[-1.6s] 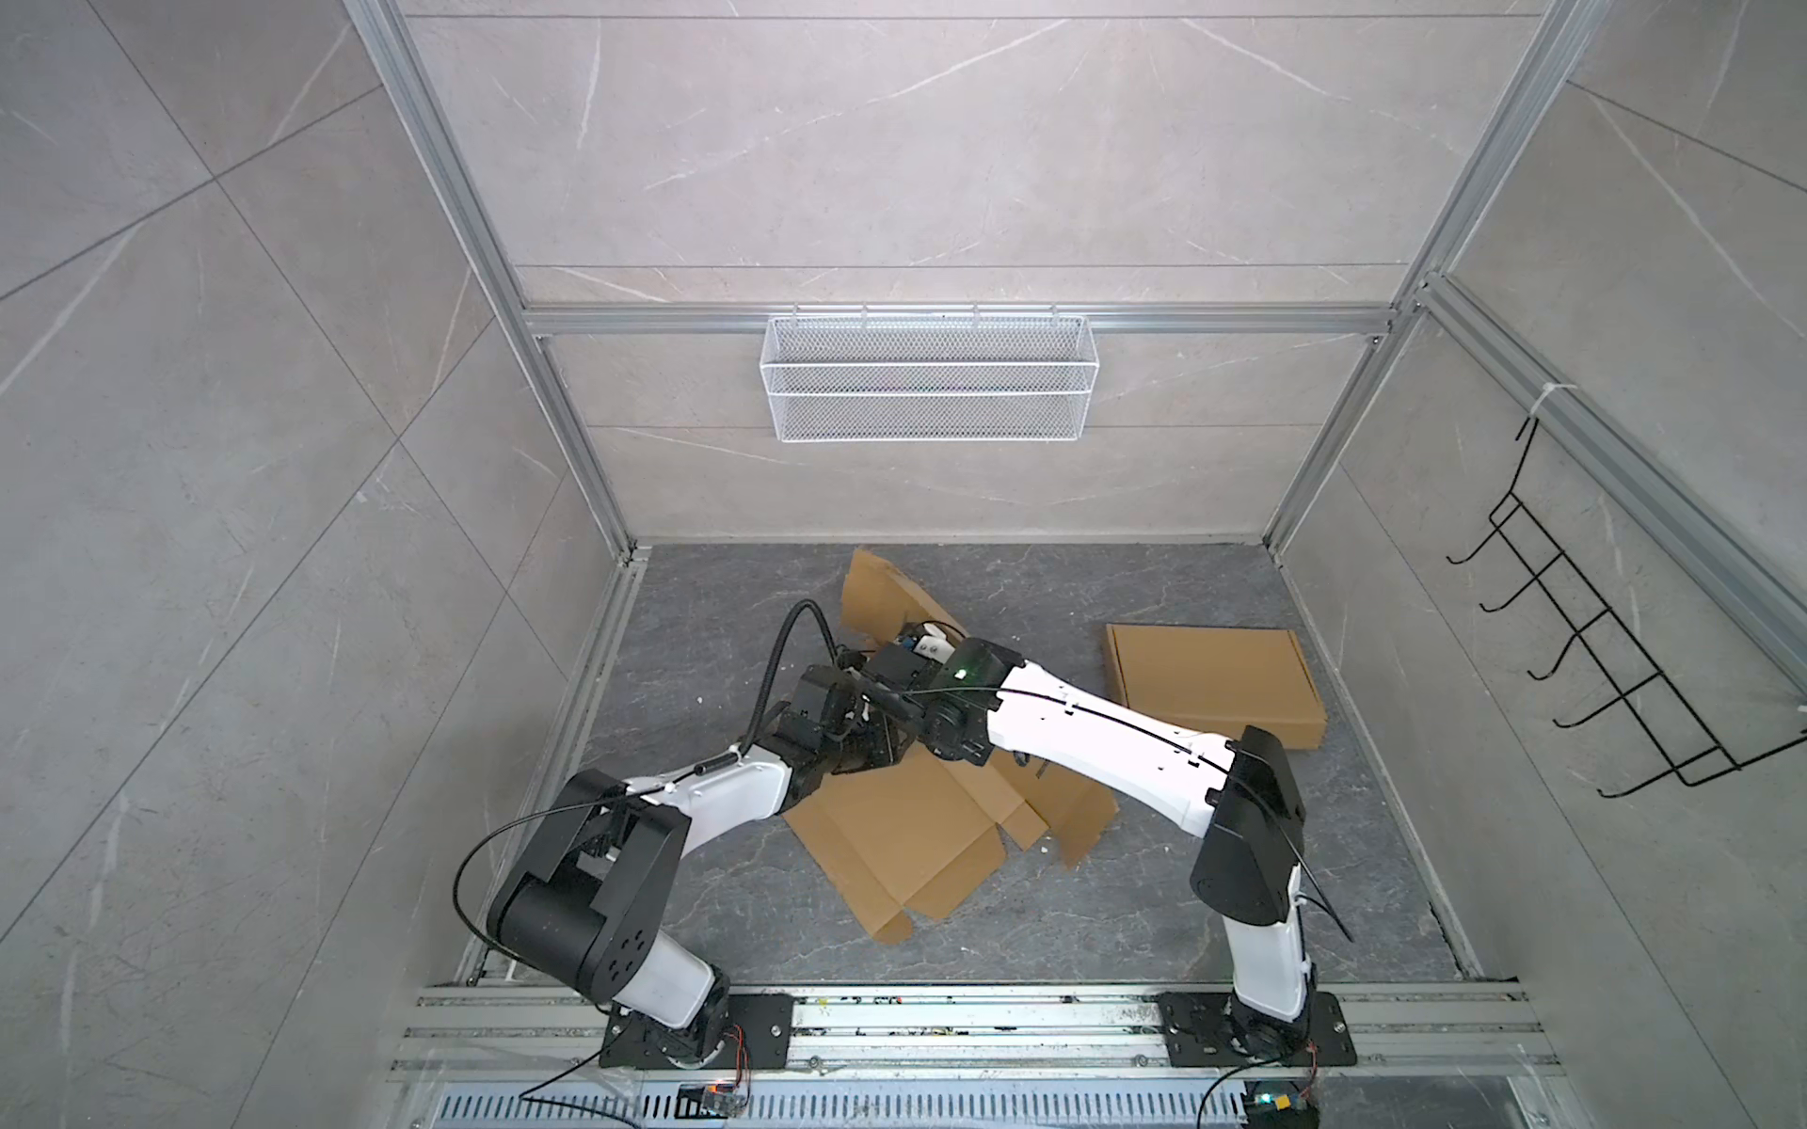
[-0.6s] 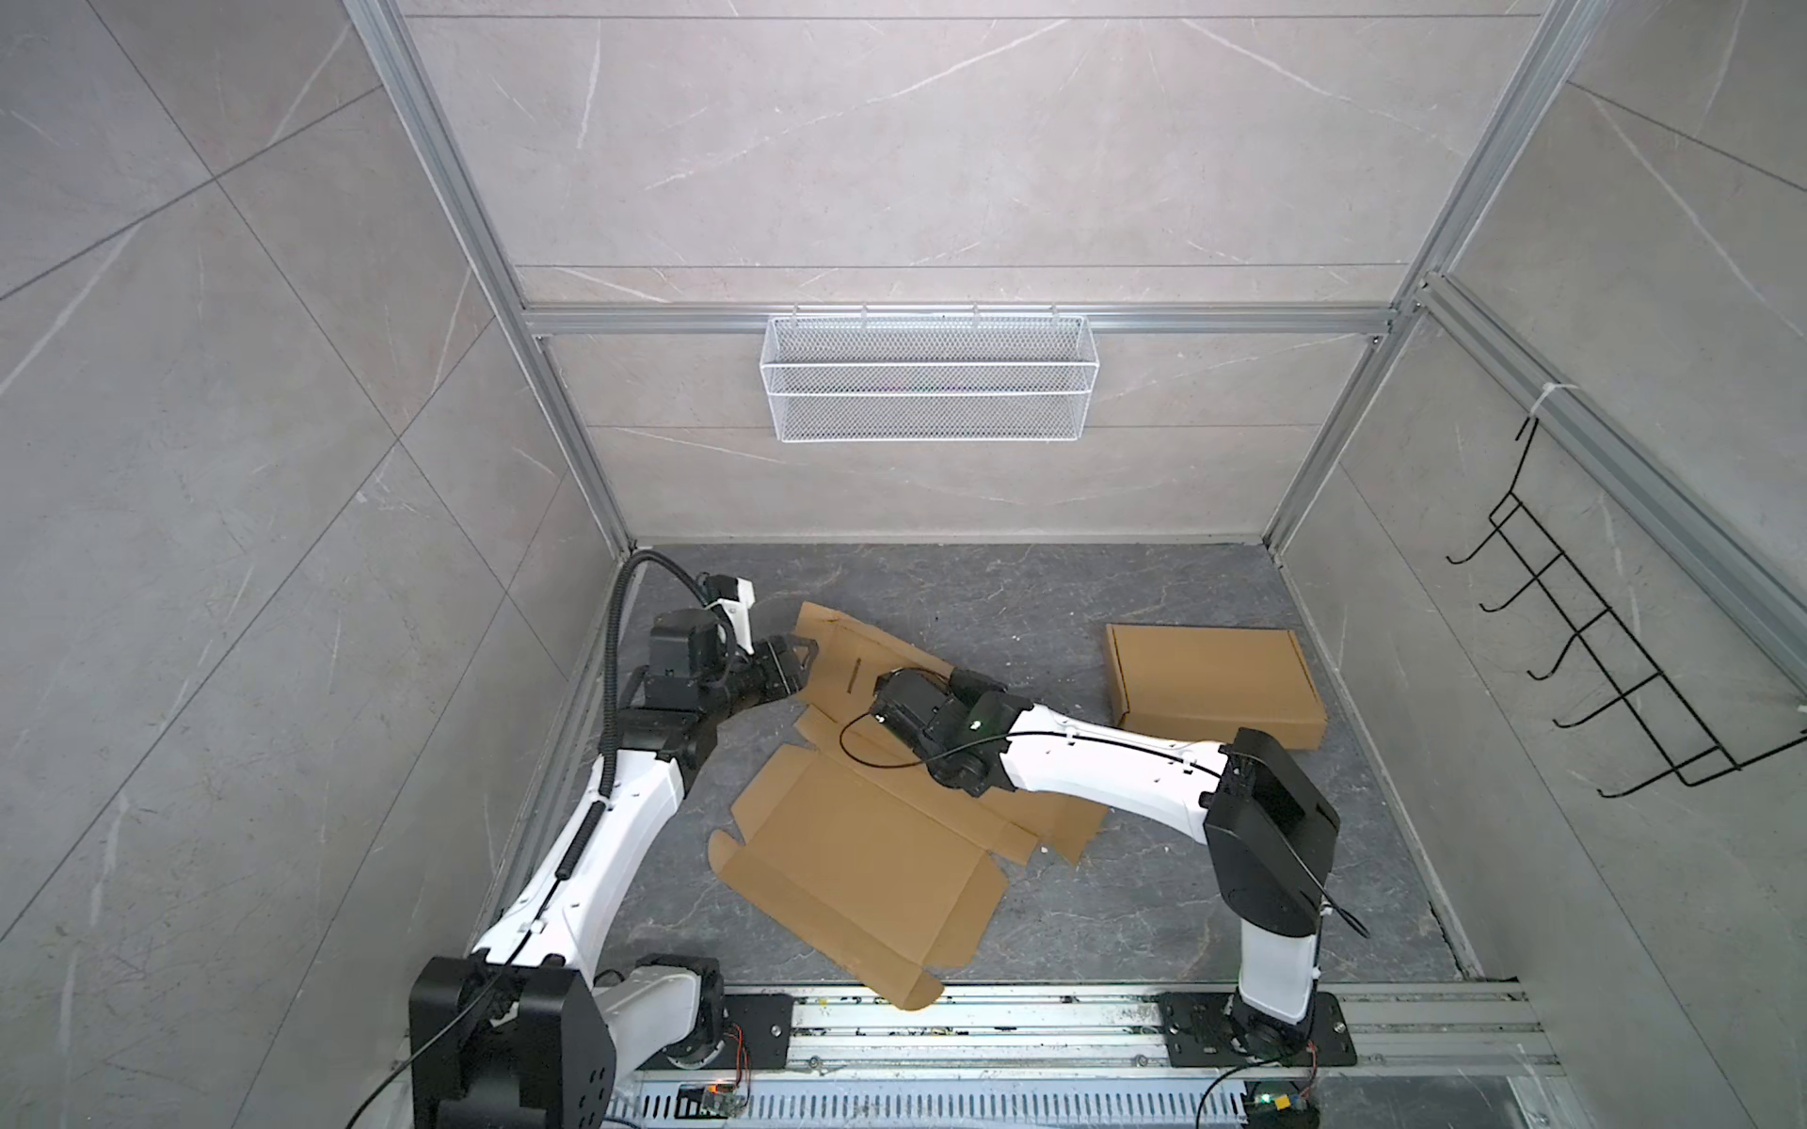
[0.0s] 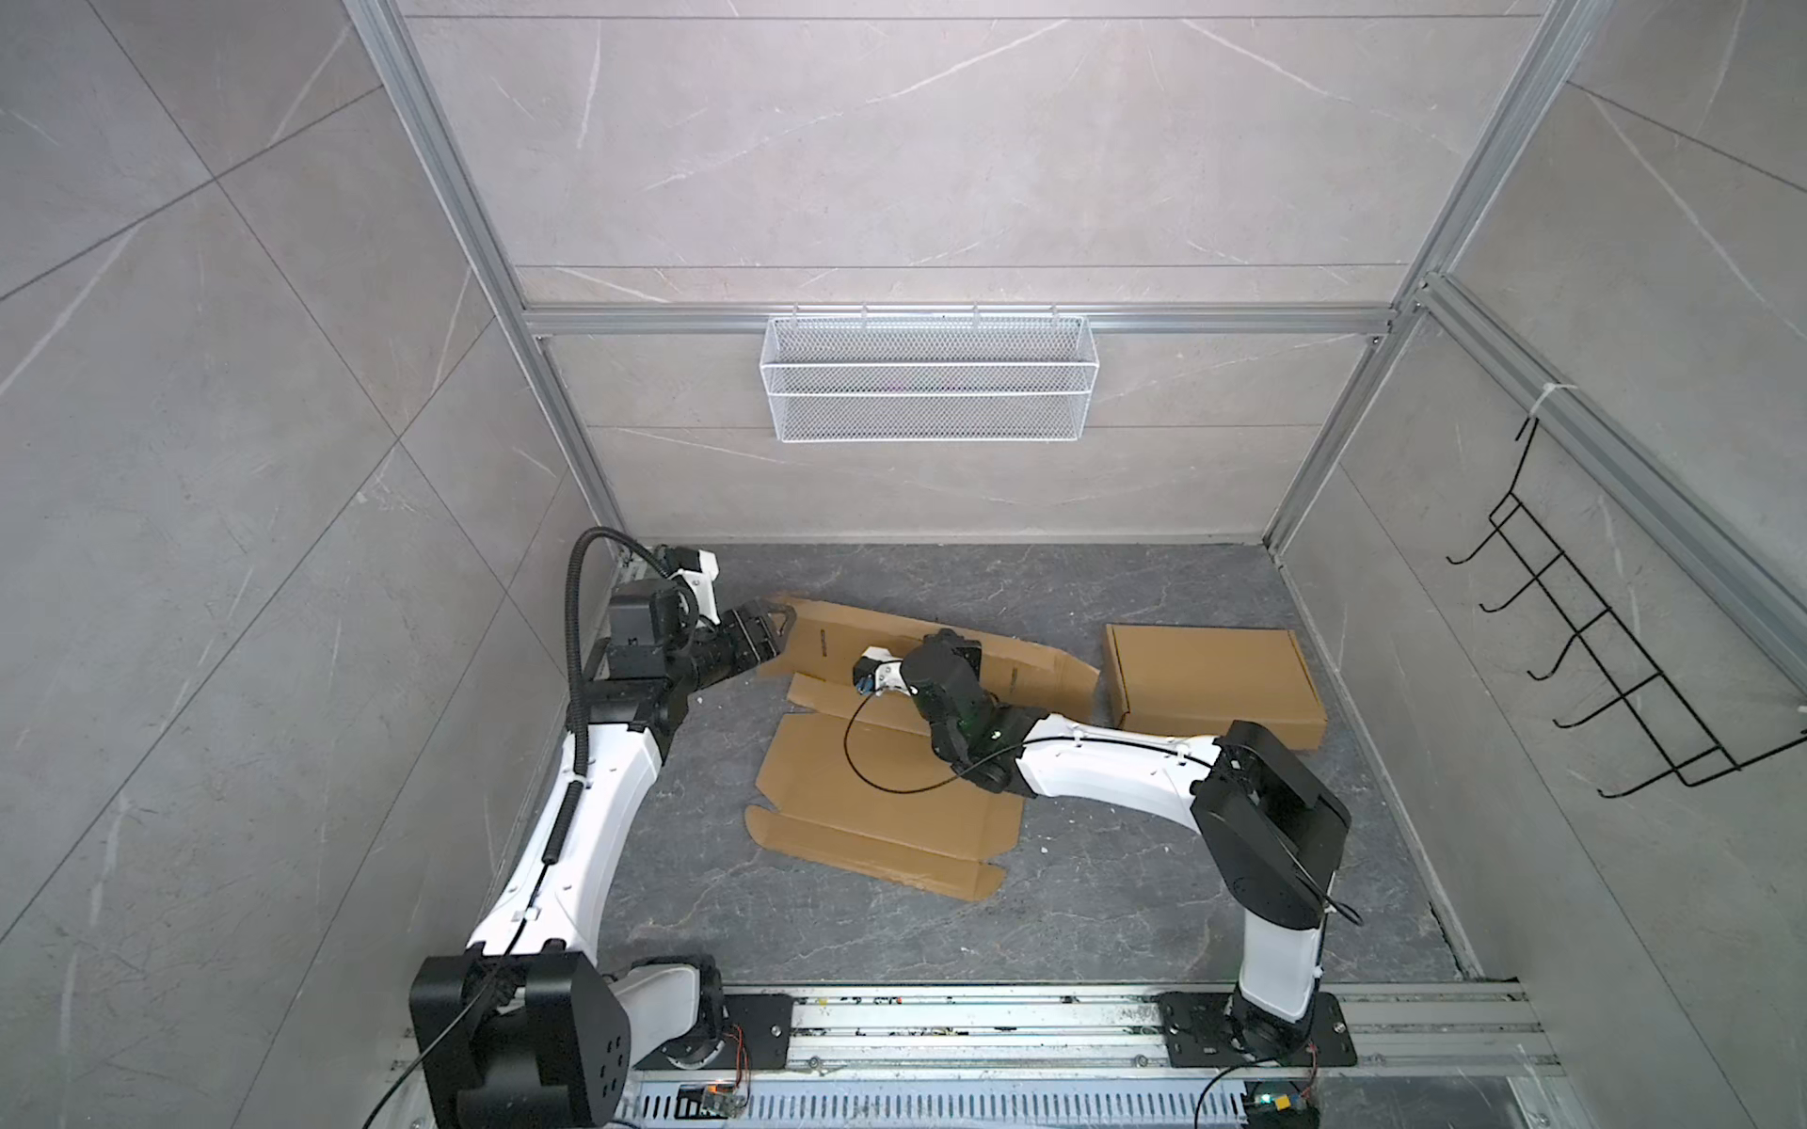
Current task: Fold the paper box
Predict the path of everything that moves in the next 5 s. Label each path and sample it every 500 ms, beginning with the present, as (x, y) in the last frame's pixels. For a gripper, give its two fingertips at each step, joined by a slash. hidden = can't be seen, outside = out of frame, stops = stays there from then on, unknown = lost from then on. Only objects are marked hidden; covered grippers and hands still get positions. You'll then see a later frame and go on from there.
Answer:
left gripper: (788, 618)/(782, 644) (809, 614)/(802, 636) (830, 609)/(822, 628) (825, 622)/(817, 639) (784, 660)/(778, 677) (788, 689)/(782, 706) (816, 675)/(810, 692) (840, 669)/(835, 687) (858, 669)/(853, 686) (782, 646)/(776, 666) (780, 643)/(775, 661)

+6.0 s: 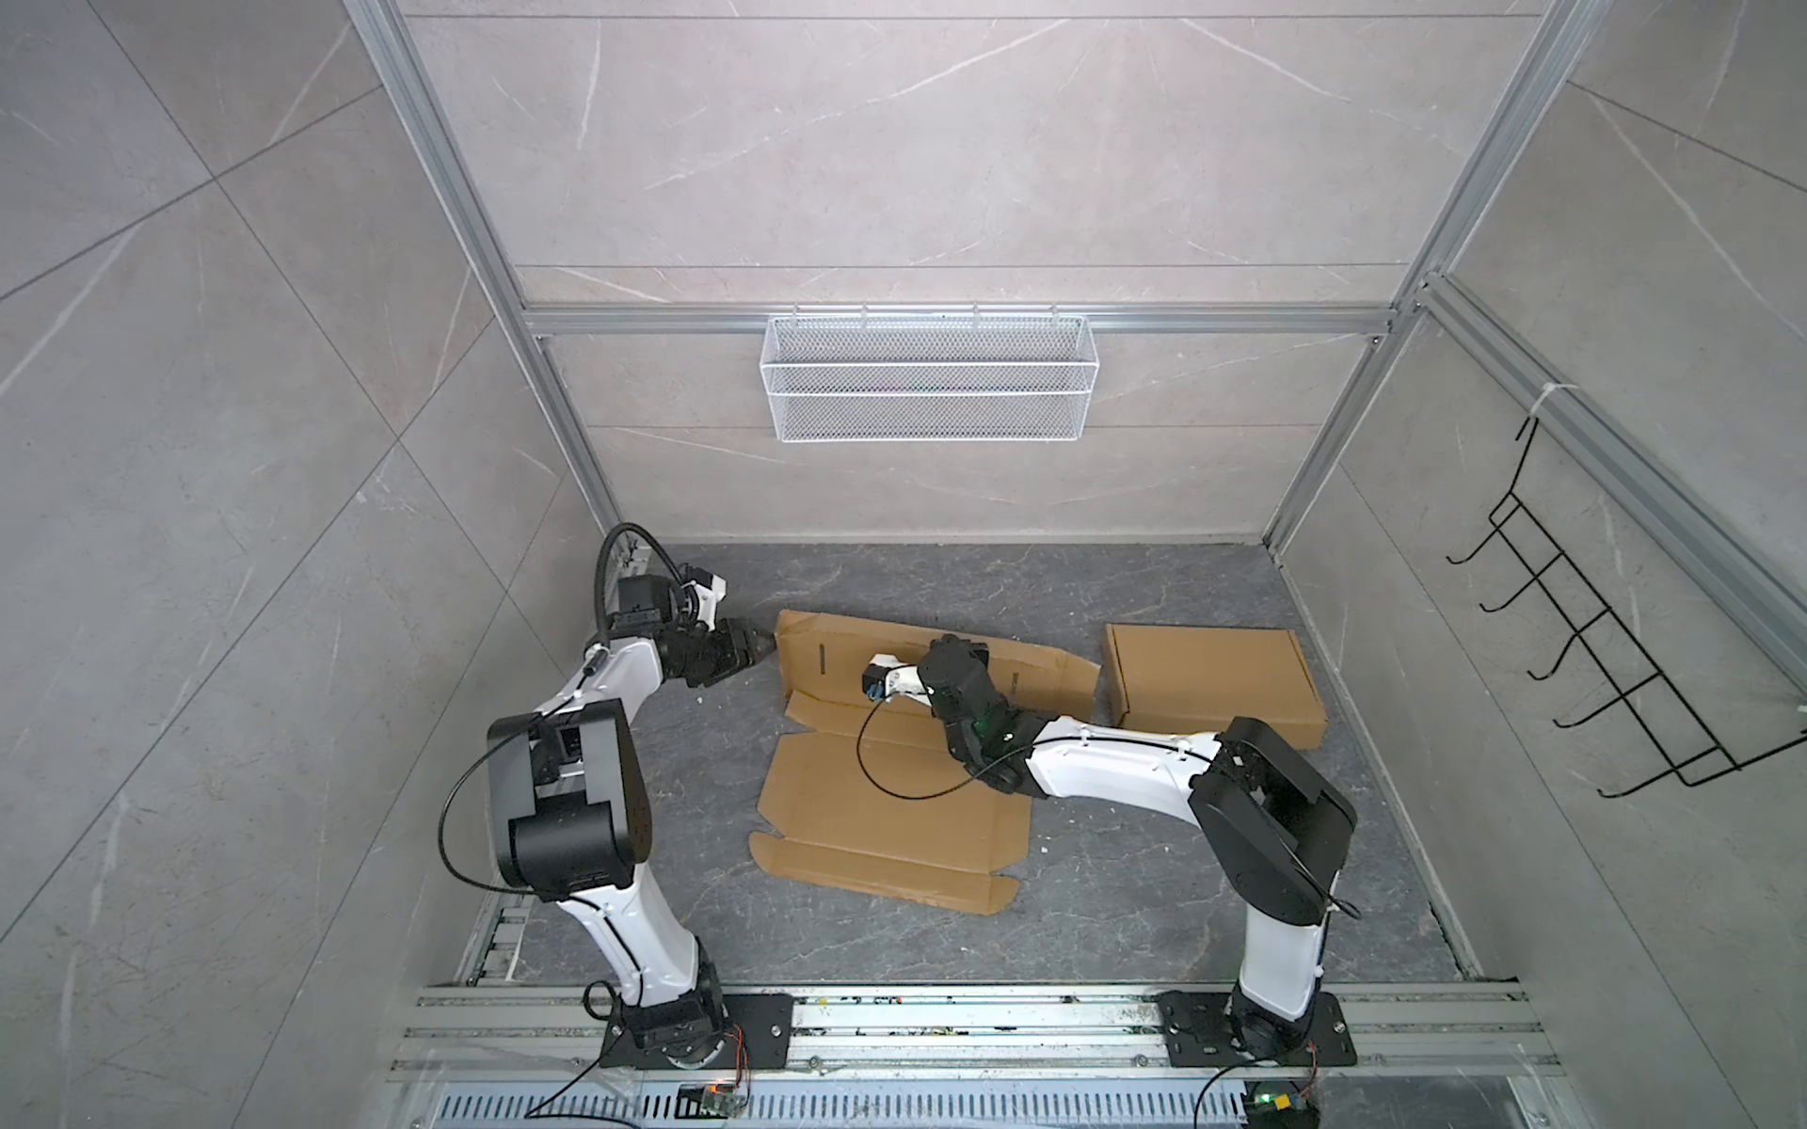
left gripper: (776, 635)/(771, 652) (793, 652)/(788, 668) (793, 649)/(788, 663) (740, 584)/(731, 601) (785, 611)/(779, 628) (788, 641)/(782, 658) (808, 660)/(803, 677) (829, 680)/(823, 697) (844, 690)/(838, 707) stops

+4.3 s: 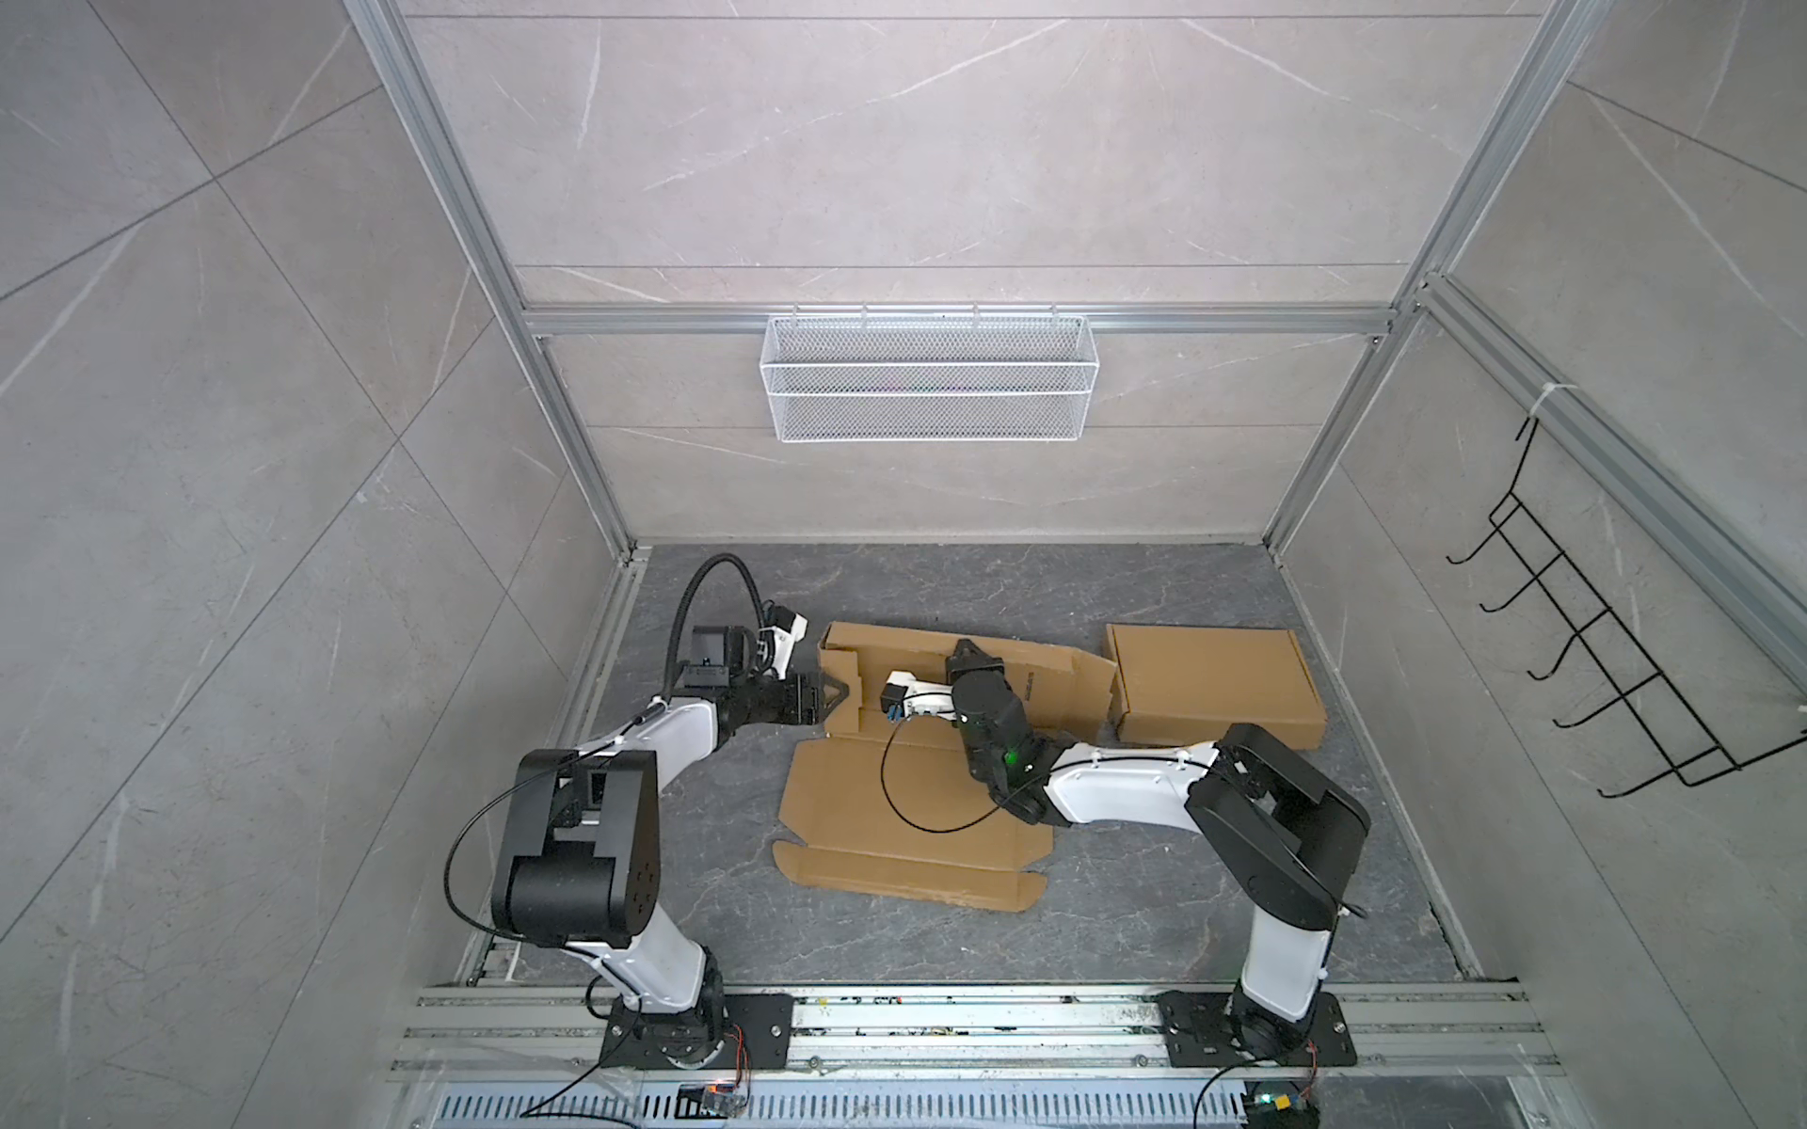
unfolded brown cardboard box: (935, 762) (935, 762) (934, 762) (929, 759) (929, 759) (929, 757) (913, 760) (896, 765) stops
left gripper: (847, 689)/(841, 706) (853, 689)/(844, 711) (842, 700)/(837, 722) (849, 695)/(844, 717) (845, 676)/(839, 698) (844, 675)/(839, 697) (826, 690)/(819, 710) (806, 707)/(798, 724) stops
right gripper: (957, 649)/(974, 646) (957, 649)/(974, 646) (954, 649)/(971, 646) (954, 649)/(971, 646) (954, 649)/(971, 646) (949, 647)/(966, 644) (983, 636)/(996, 642) (1020, 625)/(1028, 641) (985, 644)/(997, 657) (951, 662)/(965, 673) (948, 656)/(962, 667)

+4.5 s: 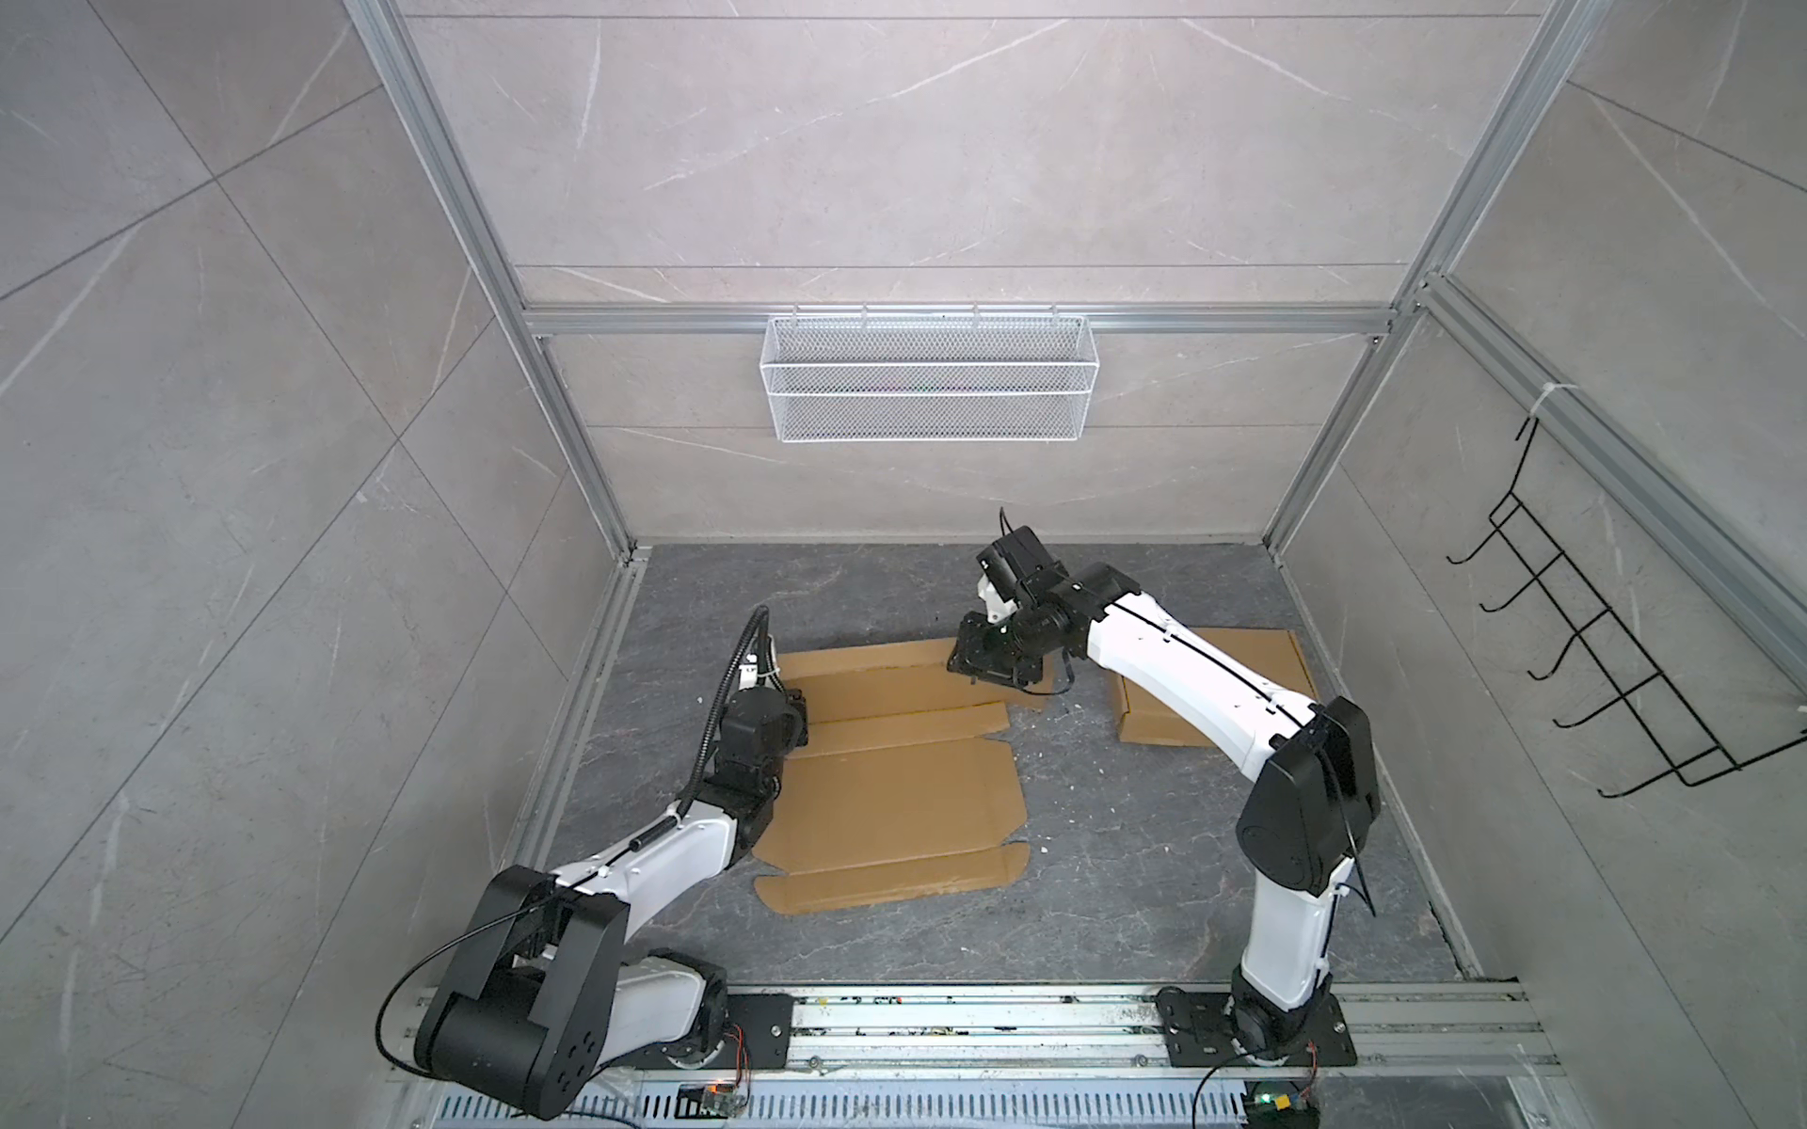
right gripper: (949, 663)/(963, 675) (948, 656)/(962, 667) (946, 648)/(961, 659) (944, 645)/(958, 656) (940, 649)/(954, 660) (1011, 675)/(1022, 689) (994, 704)/(1003, 720) (981, 725)/(987, 742) (975, 725)/(981, 743) stops

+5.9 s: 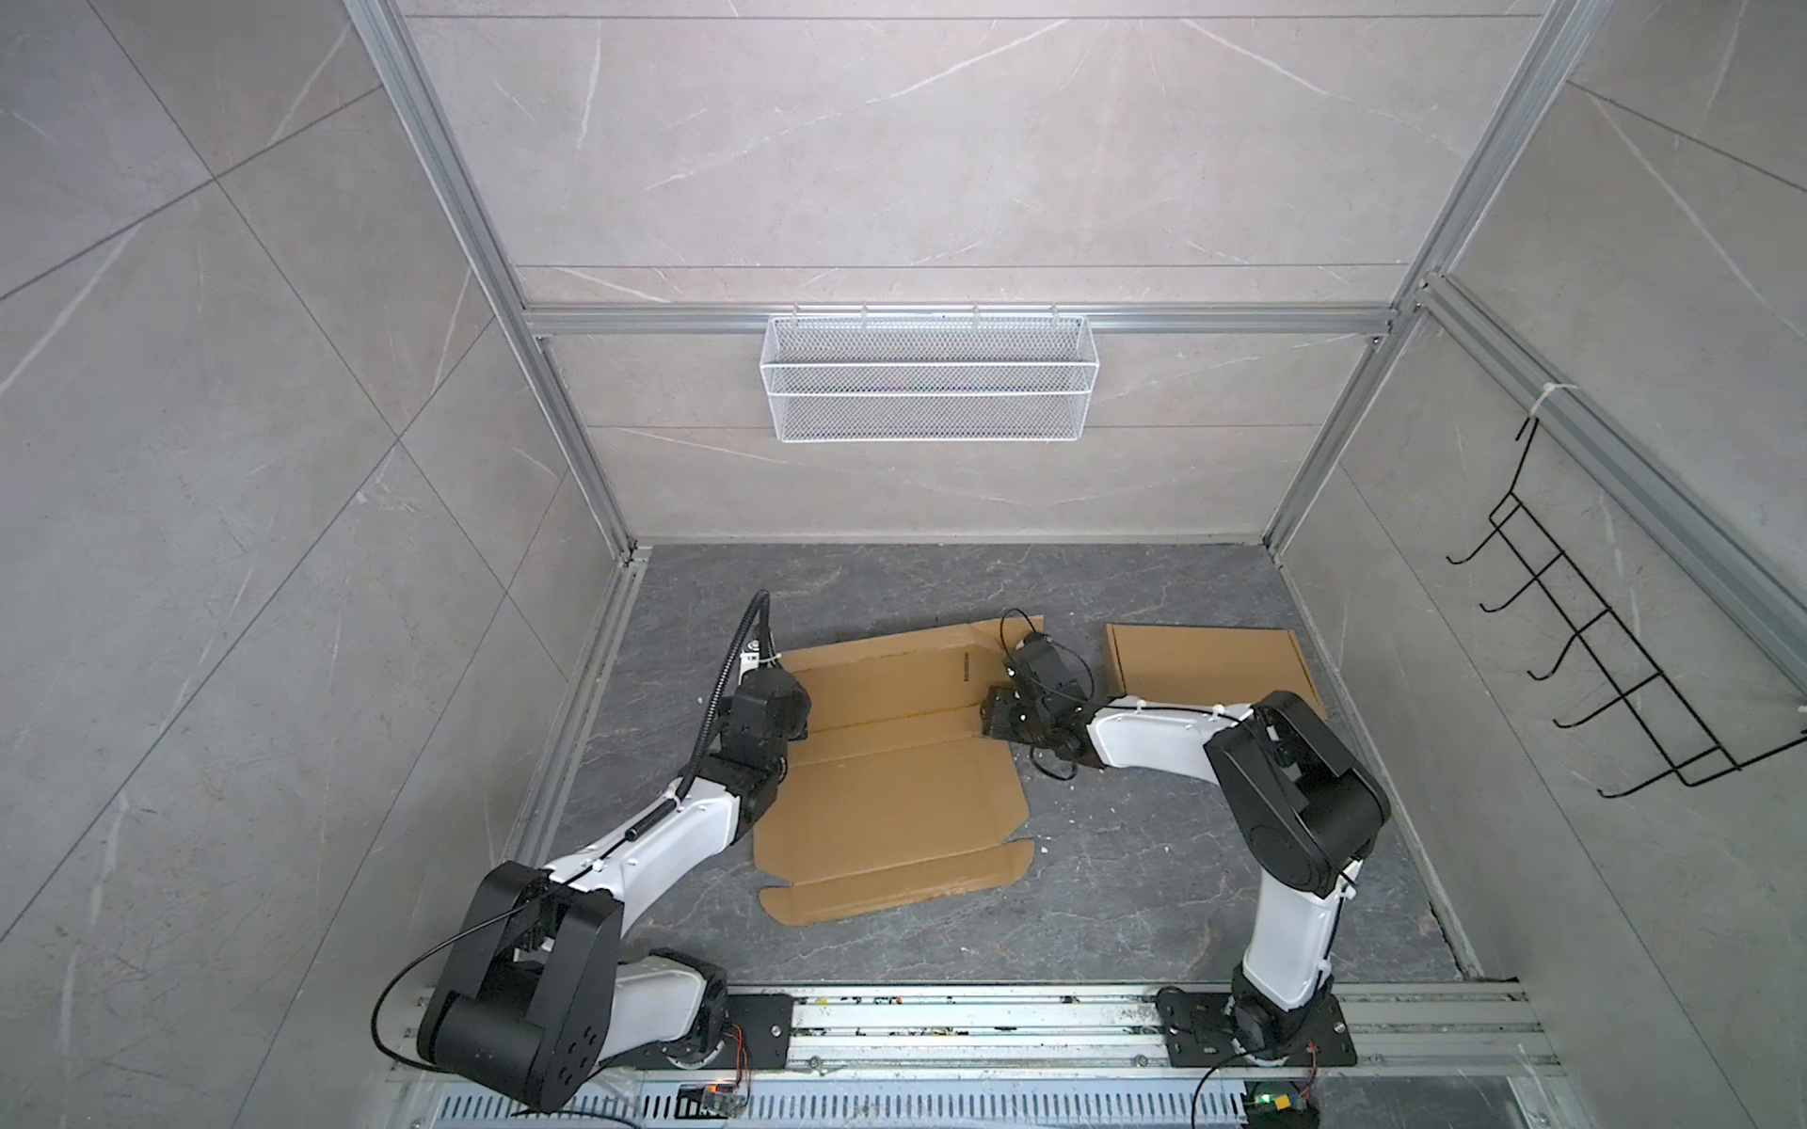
right gripper: (982, 708)/(988, 728) (967, 712)/(975, 732) (953, 718)/(962, 737) (954, 715)/(965, 735) (1026, 664)/(1041, 686) (1033, 668)/(1050, 688) (1013, 683)/(1030, 704) (993, 698)/(1010, 720) (971, 701)/(988, 726) (985, 661)/(1000, 684) (1009, 617)/(1022, 636)

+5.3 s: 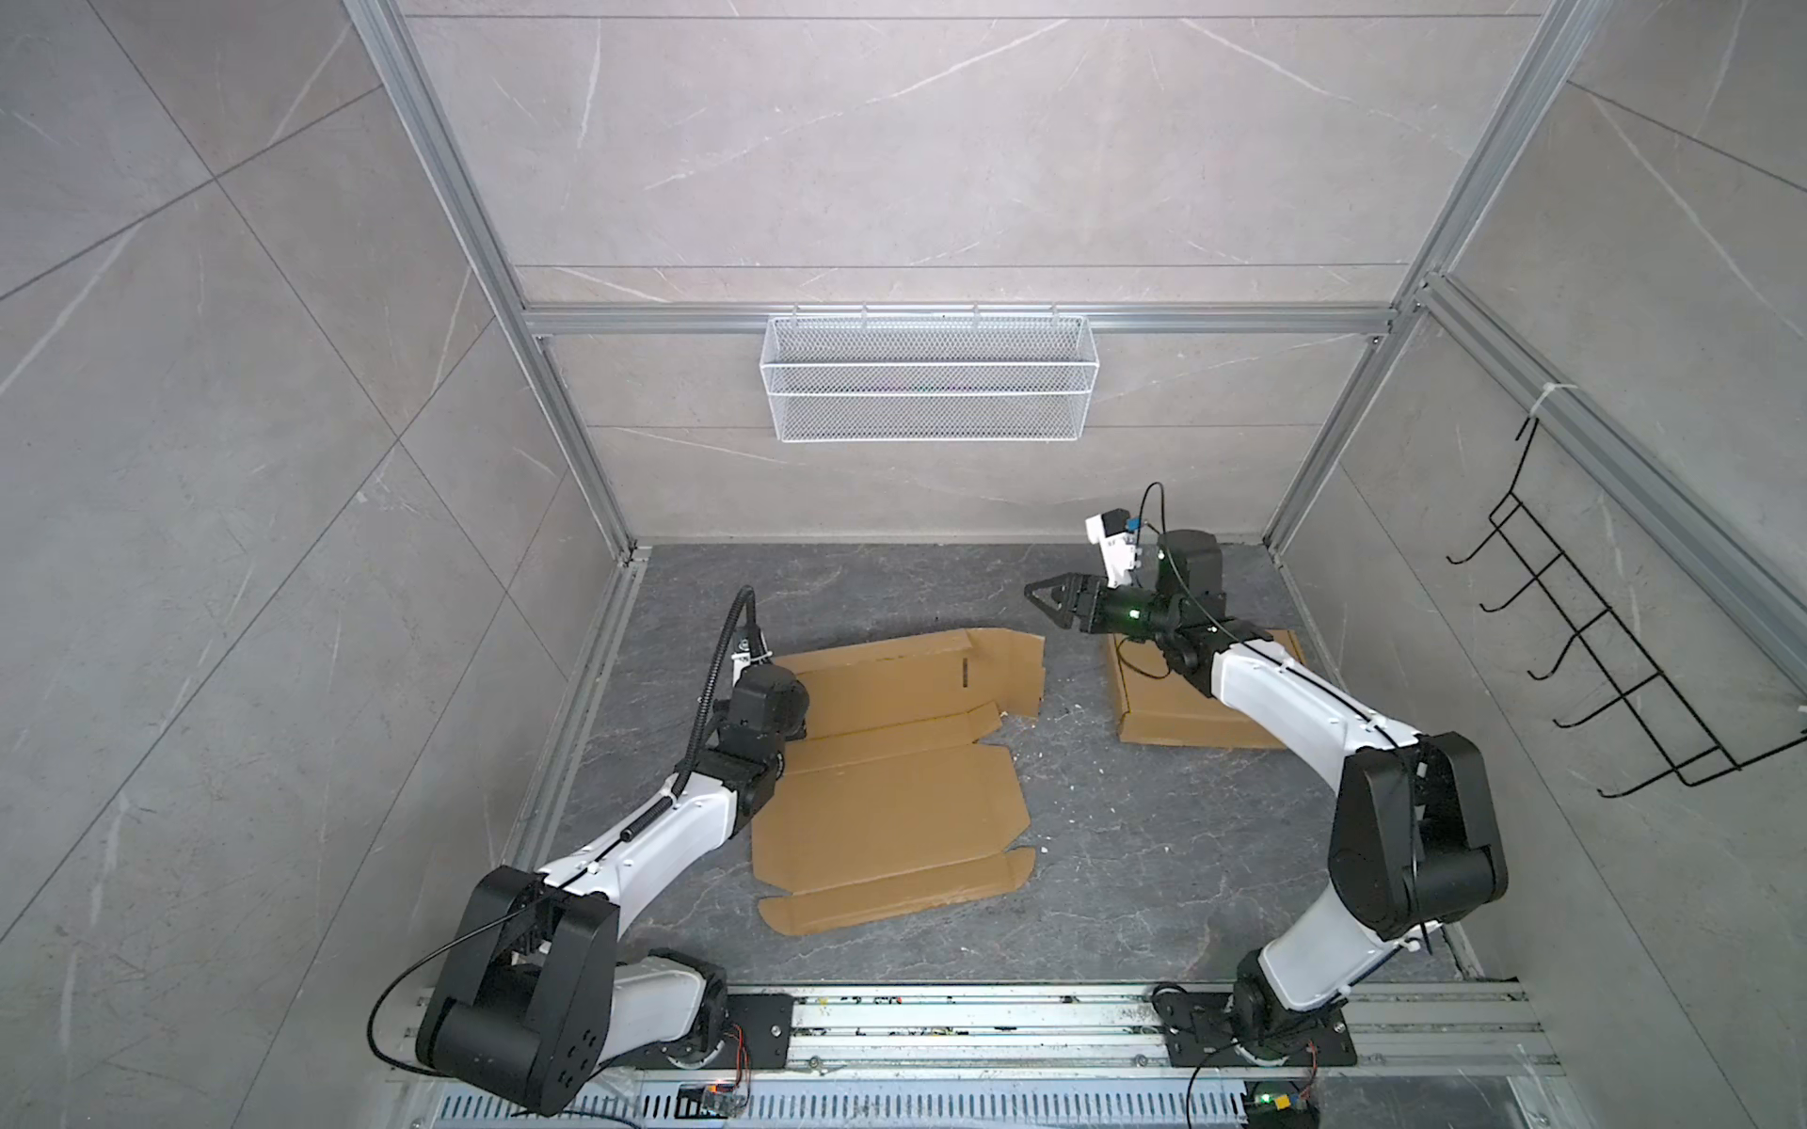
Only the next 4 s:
right gripper: (1025, 587)/(1036, 604) (1024, 620)/(1038, 640) (992, 675)/(1006, 688) (968, 678)/(983, 692) (953, 667)/(967, 684) (957, 680)/(971, 701) (958, 679)/(972, 702) (974, 671)/(988, 699) (974, 665)/(988, 694)

